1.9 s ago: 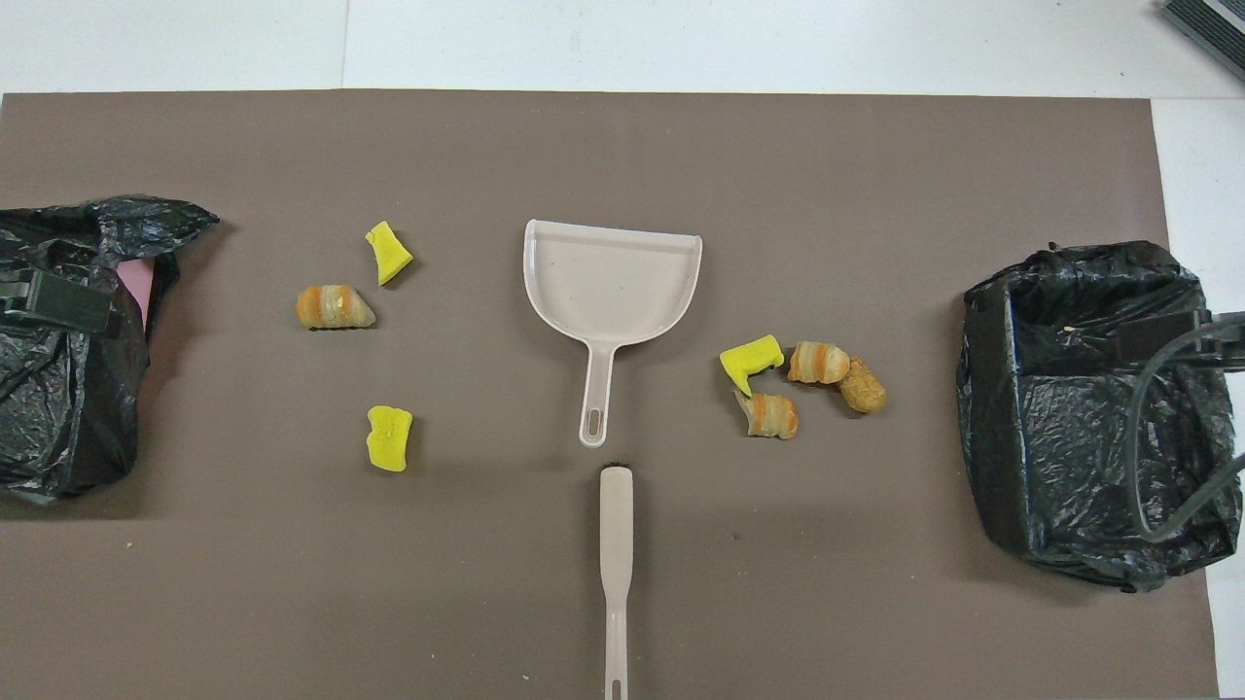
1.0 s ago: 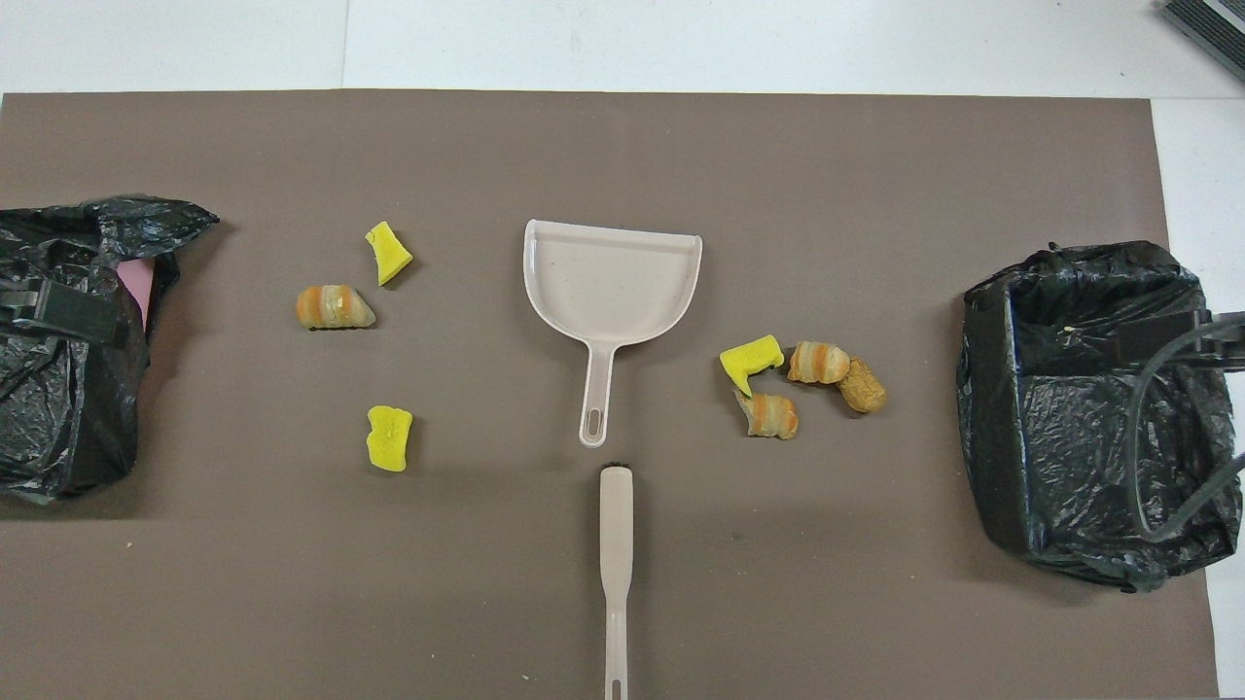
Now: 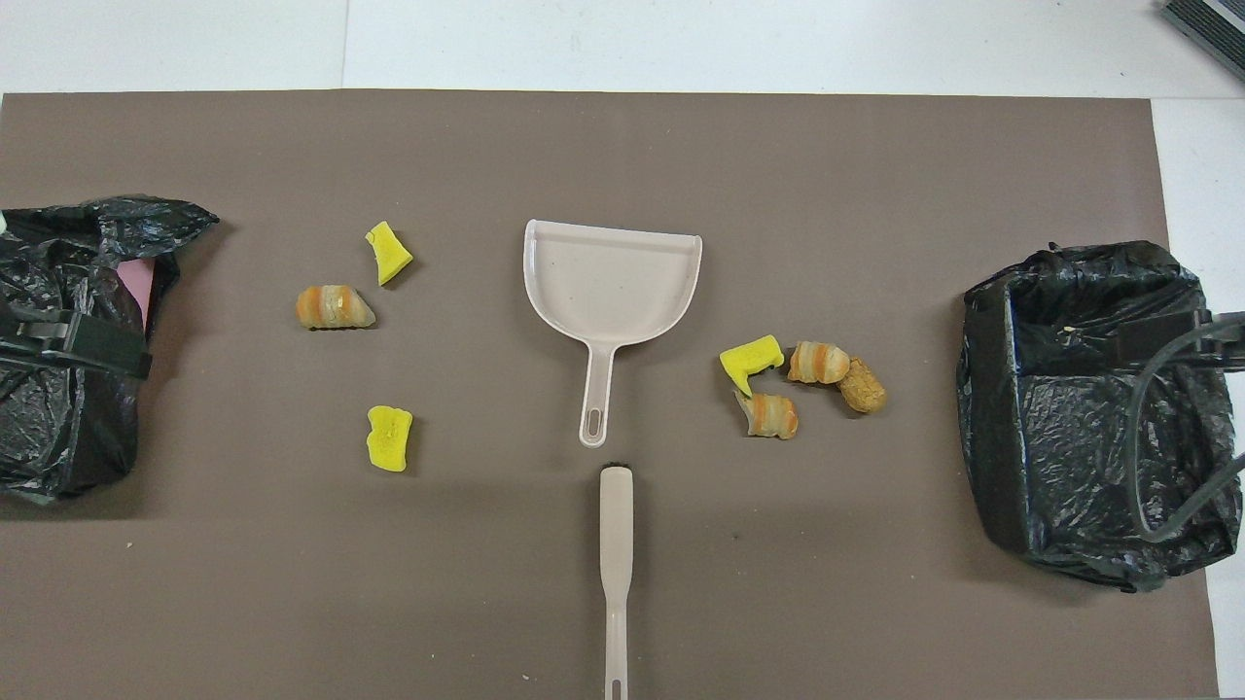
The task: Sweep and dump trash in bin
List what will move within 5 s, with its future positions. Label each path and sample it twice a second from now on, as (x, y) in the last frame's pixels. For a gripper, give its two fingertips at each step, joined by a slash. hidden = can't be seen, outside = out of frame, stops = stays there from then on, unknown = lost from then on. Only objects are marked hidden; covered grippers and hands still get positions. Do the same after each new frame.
beige hand brush: (615, 574) (615, 574) (615, 574) (615, 574) (615, 574) (615, 574) (615, 574) (613, 575) (599, 572) (538, 543) (430, 460)
robot's left gripper: (135, 364)/(24, 357) (228, 395)/(126, 380) (400, 409)/(308, 400) (534, 459)/(452, 457) (590, 534)/(515, 526) (642, 587)/(567, 575) (649, 627)/(582, 614) (632, 622)/(592, 614) (611, 620)/(591, 617) (551, 599)/(530, 599) (429, 489)/(407, 491)
robot's right gripper: (1229, 355)/(1116, 351) (1228, 355)/(1116, 351) outside/(1134, 352) (1231, 362)/(1119, 357) (1220, 369)/(1110, 365) (1215, 394)/(1105, 391) (1206, 399)/(1097, 396) (1199, 404)/(1091, 401) (1195, 404)/(1088, 401) (1173, 395)/(1066, 395) (995, 352)/(896, 340)

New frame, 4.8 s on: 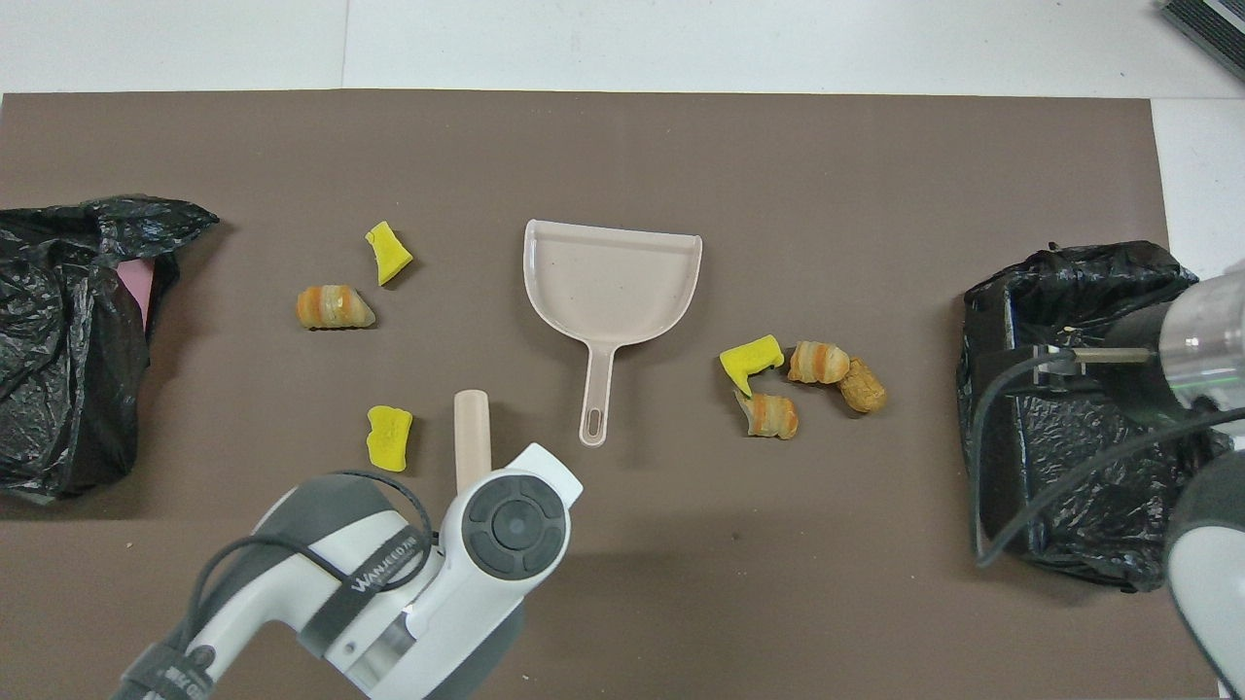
beige dustpan: (611, 296) (611, 296) (611, 296) (610, 296) (609, 302) (612, 335) (620, 367) (588, 393) (573, 410) stops
beige hand brush: (475, 504) (367, 398) (270, 332) (227, 316) (224, 314) (259, 305) (290, 297) (334, 307) (388, 333) (453, 385) (464, 425)
yellow sponge wedge: (387, 253) (387, 253) (387, 253) (387, 253) (387, 253) (387, 253) (387, 253) (409, 272) (453, 301) (522, 349) (561, 383)
striped toy croissant: (335, 307) hidden (335, 307) (335, 307) (335, 307) (338, 308) (342, 311) (380, 327) (432, 356) (504, 408) (544, 440)
robot's left gripper: (483, 539)/(462, 541) (372, 423)/(350, 426) (279, 368)/(257, 368) (198, 362)/(176, 360) (217, 353)/(196, 348) (243, 338)/(224, 330) (274, 335)/(257, 327) (304, 341)/(289, 330) (366, 367)/(352, 356) (438, 428)/(424, 417) (466, 465)/(449, 455)
robot's right gripper: (1087, 386)/(981, 380) (840, 337)/(755, 317) (677, 364)/(603, 348) (640, 385)/(569, 374) (611, 397)/(586, 393) (636, 391)/(613, 401) (729, 409)/(716, 432) (694, 422)/(684, 444) (671, 448)/(662, 471) (685, 442)/(677, 465) (687, 442)/(679, 465)

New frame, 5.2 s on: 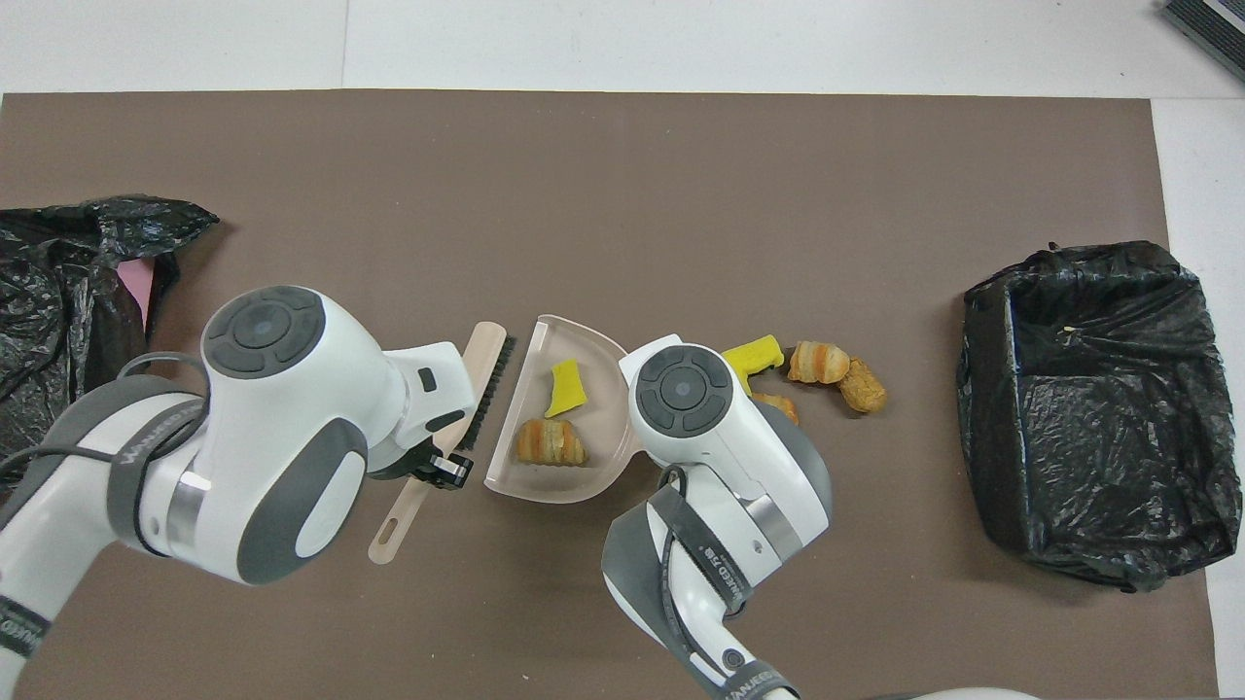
beige dustpan: (580, 416) (577, 419) (576, 420) (576, 420) (576, 420) (576, 420) (576, 420) (587, 411) (727, 398) (916, 385) (1120, 427)
beige hand brush: (447, 436) (351, 476) (339, 494) (404, 491) (459, 488) (503, 485) (515, 466) (498, 462) (494, 490) (497, 523) (537, 557)
yellow sponge wedge: (566, 389) (565, 392) (564, 393) (564, 393) (564, 393) (578, 387) (589, 381) (598, 370) (738, 355) (929, 341) (1135, 377)
striped toy croissant: (549, 443) (549, 446) (549, 447) (549, 447) (549, 447) (574, 438) (592, 427) (599, 416) (736, 405) (926, 396) (1134, 434)
yellow and green sponge piece: hidden (389, 437) (397, 436) (448, 437) (501, 437) (541, 439) (554, 420) (556, 389) (690, 368) (875, 350) (1073, 389)
robot's left gripper: (442, 473)/(423, 466) (351, 514)/(329, 515) (338, 535)/(317, 539) (412, 515)/(392, 515) (463, 529)/(446, 522) (500, 524)/(483, 515) (520, 506)/(502, 499) (497, 498)/(478, 494) (484, 516)/(463, 517) (504, 548)/(483, 552) (567, 603)/(546, 606)
robot's right gripper: (692, 438)/(685, 462) (694, 437)/(687, 460) (692, 439)/(685, 463) (692, 439)/(686, 463) (693, 441)/(687, 464) (693, 441)/(687, 464) (694, 441)/(688, 465) (696, 439)/(689, 462) (806, 408)/(796, 433) (1059, 425)/(1048, 452) outside

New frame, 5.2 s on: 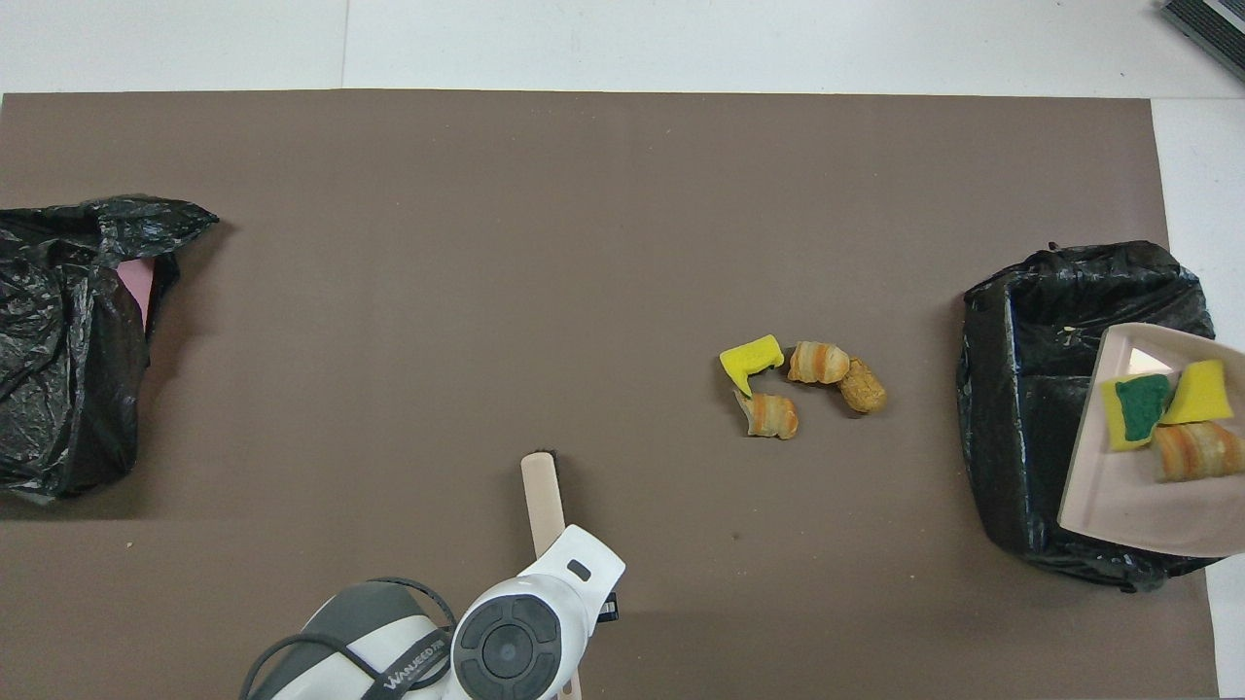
beige dustpan: (1183, 447) (1194, 467) (1196, 493) (1208, 502) (1163, 491) (1007, 419) (846, 326) (702, 258) (574, 247) (540, 258) (537, 261)
yellow sponge wedge: (1198, 395) (1185, 408) (1084, 429) (1086, 428) (1086, 389) (1088, 381) hidden (1089, 377) stops
striped toy croissant: (1198, 451) (1191, 465) (1089, 485) (1090, 487) (1101, 469) hidden hidden (1099, 463) stops
yellow and green sponge piece: (1134, 408) (1121, 434) (1047, 461) (1048, 460) (1056, 456) (1055, 452) hidden hidden (1054, 449) stops
robot's left gripper: (572, 604)/(553, 607) (583, 596)/(549, 601) (572, 509)/(497, 524) (460, 389)/(379, 399) (291, 344)/(200, 347) (157, 354)/(53, 350) (128, 344)/(21, 343) stops
robot's right gripper: outside outside outside outside outside (1191, 534)/(1166, 563) (916, 454)/(883, 463) (710, 370)/(682, 372) (569, 347)/(544, 346) (551, 368)/(521, 368) (575, 383)/(498, 386)

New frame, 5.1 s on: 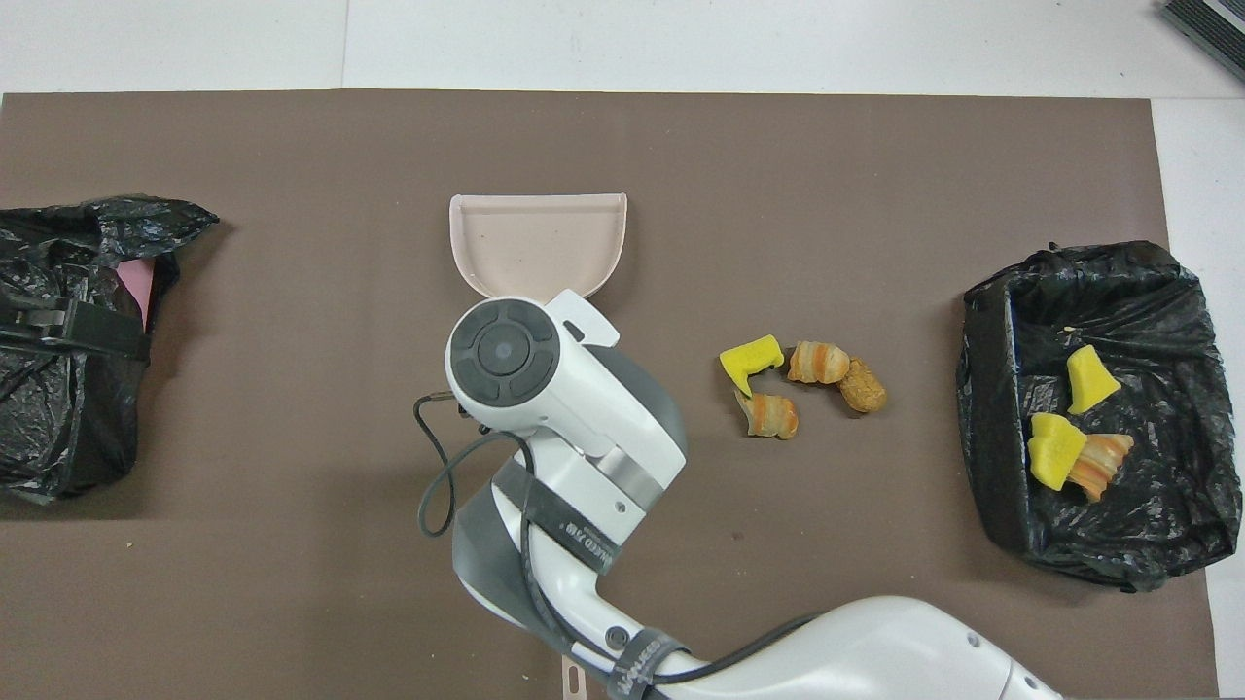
beige dustpan: (537, 261) (537, 261) (537, 261) (537, 261) (537, 261) (537, 261) (535, 261) (516, 239) (564, 237) (581, 268) (581, 337)
beige hand brush: (566, 564) (566, 564) (566, 564) (568, 564) (596, 552) (659, 523) (812, 444) (898, 438) (903, 436) (850, 425) (862, 428)
striped toy croissant: (819, 364) (819, 364) (819, 364) (819, 364) (819, 364) (819, 364) (819, 364) (815, 354) (817, 354) (781, 348) (778, 344)
brown toy nugget: (860, 387) (860, 387) (860, 387) (860, 387) (860, 387) (860, 387) (860, 387) (858, 387) (856, 389) (807, 383) (803, 383)
robot's left gripper: (134, 346)/(25, 342) (147, 364)/(40, 360) (283, 341)/(191, 330) (448, 311)/(367, 310) (538, 318)/(462, 317) (578, 348)/(511, 348) (543, 349)/(519, 349) (491, 329)/(466, 324) (496, 320)/(475, 306) (480, 314)/(468, 291) (477, 365)/(472, 341)
robot's right gripper: (576, 401)/(499, 405) (584, 546)/(504, 551) (609, 622)/(534, 632) (608, 637)/(554, 644) (590, 634)/(569, 636) (676, 603)/(654, 605) (824, 512)/(801, 512) (927, 502)/(904, 505) (933, 493)/(912, 497) (873, 483)/(852, 486) (891, 501)/(868, 502)

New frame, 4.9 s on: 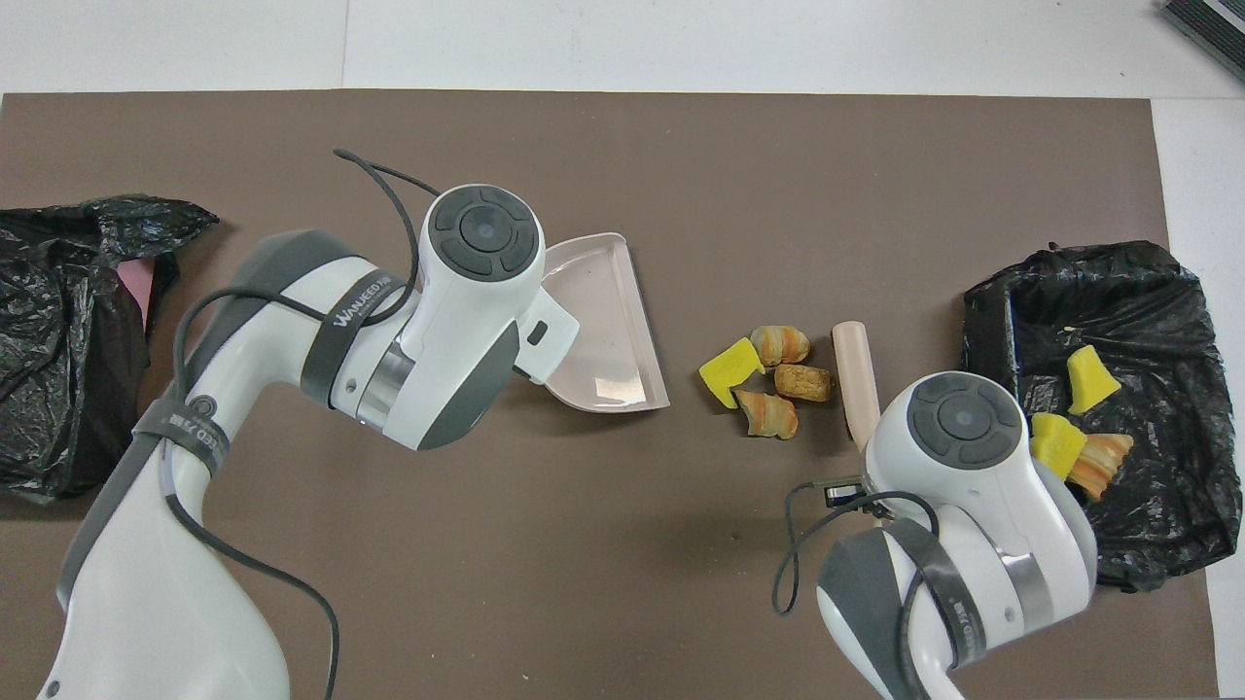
beige dustpan: (580, 331) (593, 383) (602, 393) (605, 394) (598, 387) (550, 333) (461, 286) (325, 283) (177, 305) (88, 315) (10, 325)
beige hand brush: (864, 430) (854, 420) (778, 427) (700, 444) (753, 462) (740, 555) (679, 580) (653, 590) stops
L-shaped yellow sponge piece: (729, 369) (729, 369) (672, 394) (578, 404) (571, 395) (520, 344) (429, 301) (293, 298) (159, 313) hidden hidden
striped toy croissant: (778, 344) (778, 344) (713, 347) (613, 353) (608, 344) (560, 291) (477, 244) (352, 240) (213, 260) (99, 270) (0, 278)
striped toy croissant: (768, 414) (768, 414) (732, 430) (638, 447) (630, 439) (583, 390) (497, 353) (358, 357) (204, 381) (95, 395) (0, 406)
brown toy nugget: (803, 383) (802, 381) (721, 384) (622, 402) (613, 391) (565, 339) (478, 296) (344, 295) (210, 315) hidden hidden
robot's left gripper: (474, 355)/(469, 330) (490, 413)/(486, 388) (500, 432)/(494, 408) (506, 434)/(500, 411) (498, 425)/(492, 401) (450, 375)/(443, 349) (325, 324)/(318, 296) (191, 312)/(186, 283) (10, 334)/(9, 303) outside outside
robot's right gripper: (888, 498)/(866, 499) (878, 480)/(857, 483) (809, 483)/(789, 487) (718, 508)/(700, 513) (786, 535)/(762, 537) (765, 658)/(739, 659) (682, 670)/(659, 670) (657, 675)/(635, 674) (664, 676)/(641, 677) (681, 630)/(608, 628) (763, 504)/(680, 494)

